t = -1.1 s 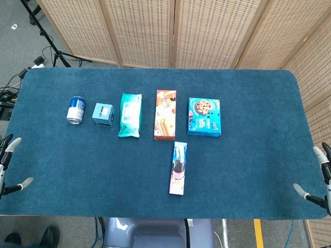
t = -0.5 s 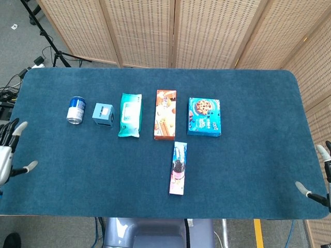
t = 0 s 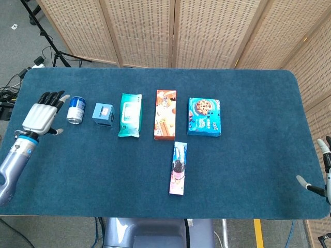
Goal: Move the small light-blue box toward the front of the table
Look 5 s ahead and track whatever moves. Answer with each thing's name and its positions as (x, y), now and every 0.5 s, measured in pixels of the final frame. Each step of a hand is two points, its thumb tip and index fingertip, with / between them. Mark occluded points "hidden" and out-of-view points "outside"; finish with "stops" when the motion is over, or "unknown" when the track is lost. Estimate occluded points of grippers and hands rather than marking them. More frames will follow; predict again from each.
small light-blue box: (103, 115) (103, 115) (104, 115) (102, 120) (88, 139) (74, 156) (76, 159) (76, 159) (79, 153) (91, 154) (96, 166)
left robot hand: (63, 130)/(69, 96) (91, 125)/(100, 94) (101, 126)/(110, 97) (101, 130)/(106, 107) (86, 149)/(91, 125) (73, 168)/(78, 141) (73, 173)/(82, 139) (73, 170)/(81, 142) (77, 164)/(80, 142) (86, 165)/(88, 142) (92, 174)/(95, 147)
right robot hand: (297, 176)/(318, 139) (298, 173)/(319, 137) (300, 173)/(321, 136) (301, 173)/(323, 137) (300, 175)/(324, 138) (302, 177)/(326, 140) (303, 178)/(329, 141) stops

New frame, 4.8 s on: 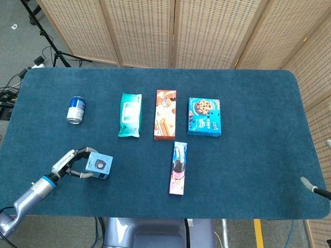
small light-blue box: (99, 165) (92, 166) (92, 166) (92, 166) (92, 166) (92, 164) (102, 157) (100, 159) (102, 164) (102, 166) (102, 167)
left robot hand: (94, 174)/(98, 153) (89, 174)/(91, 138) (87, 179)/(97, 145) (89, 181)/(104, 149) (92, 179)/(105, 151) (92, 175)/(102, 152) (102, 168)/(107, 146) (98, 168)/(103, 146) (100, 173)/(105, 152) (97, 175)/(102, 146) (83, 172)/(83, 136)

